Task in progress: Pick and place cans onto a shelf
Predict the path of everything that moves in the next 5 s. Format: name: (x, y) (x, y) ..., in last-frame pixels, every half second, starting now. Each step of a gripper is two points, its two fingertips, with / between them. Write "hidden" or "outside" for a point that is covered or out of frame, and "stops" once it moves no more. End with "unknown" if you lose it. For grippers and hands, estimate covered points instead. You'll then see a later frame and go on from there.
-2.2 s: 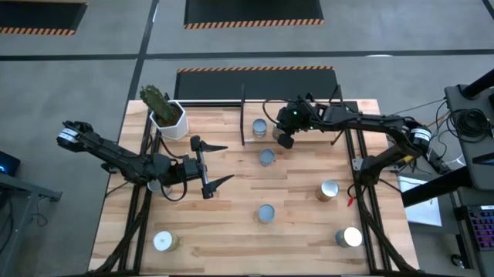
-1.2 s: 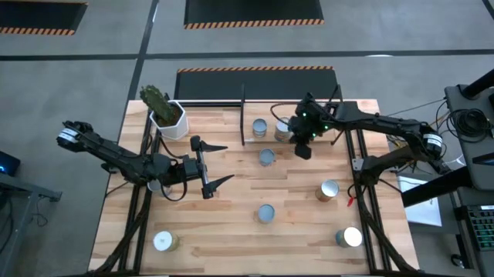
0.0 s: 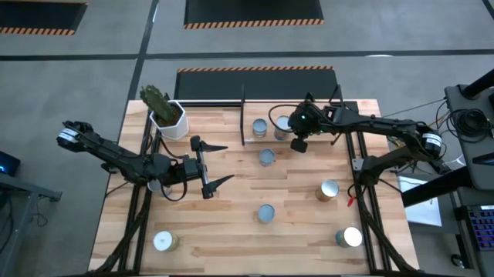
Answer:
tall orange can: (327, 191) (327, 191) (327, 191) (327, 191) (327, 191) (327, 191) (326, 191) (325, 191) (322, 181) (315, 155) (317, 131)
robot's right gripper: (291, 129)/(291, 129) (285, 154)/(285, 154) (314, 175)/(314, 175) (331, 187)/(335, 184) (325, 190)/(340, 180) (323, 192)/(338, 182) (322, 192)/(336, 182) (321, 193)/(333, 186) (314, 184)/(326, 176) (308, 155)/(321, 146) (312, 130)/(324, 120)

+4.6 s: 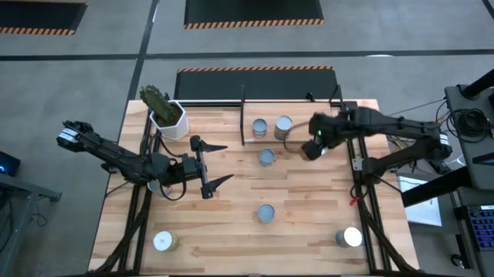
tall orange can: (314, 149) (317, 126) (306, 118) (294, 110) (284, 104) (283, 107) (282, 108) stops
robot's right gripper: (309, 149)/(322, 140) (311, 126)/(322, 116) (299, 108)/(304, 95) (284, 102)/(287, 89) (284, 107)/(286, 94) (283, 109)/(285, 96) (281, 110)/(283, 98) (278, 111)/(281, 99) (277, 111)/(280, 98) (277, 108)/(279, 95) (279, 104)/(279, 102)

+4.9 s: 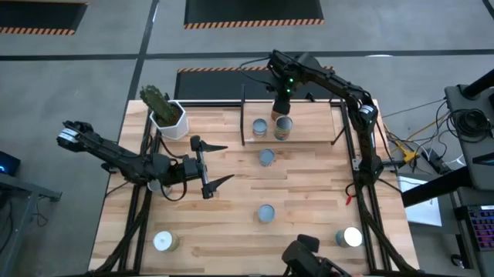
robot's right gripper: (279, 104)/(279, 100) (278, 101)/(278, 101) (280, 104)/(280, 104) (281, 105)/(281, 105) (280, 108)/(280, 108) (280, 108)/(280, 108) (281, 105)/(281, 105) (282, 103)/(282, 103) (277, 138)/(277, 138) (283, 168)/(283, 168) (279, 176)/(279, 176)

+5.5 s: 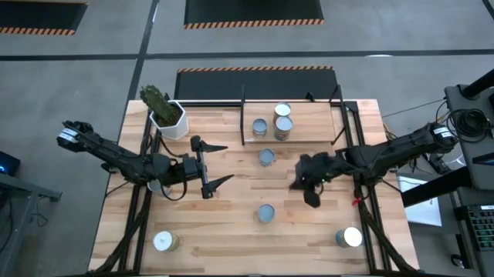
tall teal can: (349, 237) (349, 237) (349, 237) (349, 237) hidden hidden hidden (310, 205) (308, 156) (311, 138) (308, 132)
robot's right gripper: (290, 189)/(290, 189) (333, 228)/(333, 228) (353, 235)/(354, 235) (349, 239)/(364, 233) (348, 245)/(365, 236) (348, 244)/(362, 235) (338, 244)/(351, 234) (309, 210)/(318, 197) (311, 159)/(319, 146) (312, 141)/(320, 128) (307, 138)/(313, 125)

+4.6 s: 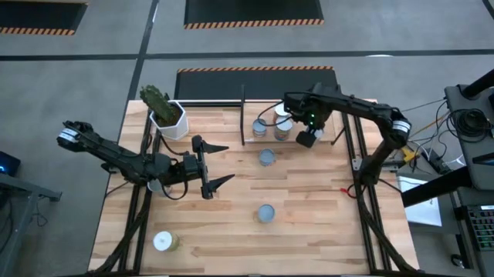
tall teal can: (311, 134) (307, 131) (303, 129) stops
robot's left gripper: (229, 148)/(235, 173) (229, 148)/(235, 173) (229, 148)/(235, 173) (229, 148)/(235, 173) (229, 148)/(235, 173) (229, 148)/(235, 173) (229, 148)/(235, 173) (229, 148)/(235, 173) (229, 148)/(235, 173) (230, 150)/(235, 175) (234, 171)/(239, 191)
robot's right gripper: (311, 139)/(319, 126) (306, 138)/(312, 125) (300, 132)/(306, 120) (300, 132)/(305, 119) (300, 133)/(305, 119) (300, 132)/(305, 118) (302, 131)/(307, 118) (308, 139)/(308, 138) (310, 132)/(310, 132) (309, 131)/(309, 131) (291, 140)/(291, 140)

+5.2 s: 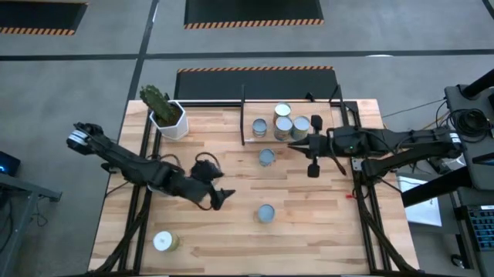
tall can with reddish label: (159, 185) hidden hidden hidden hidden hidden hidden hidden (218, 202) (217, 197) (217, 195)
robot's left gripper: (223, 176)/(233, 191) (173, 186)/(190, 197) (159, 183)/(177, 194) (156, 184)/(170, 192) (160, 186)/(167, 191) (161, 186)/(164, 188) (164, 188)/(164, 189) (193, 192)/(193, 192) (217, 203)/(217, 204) (215, 202)/(216, 203) (215, 199)/(216, 205)

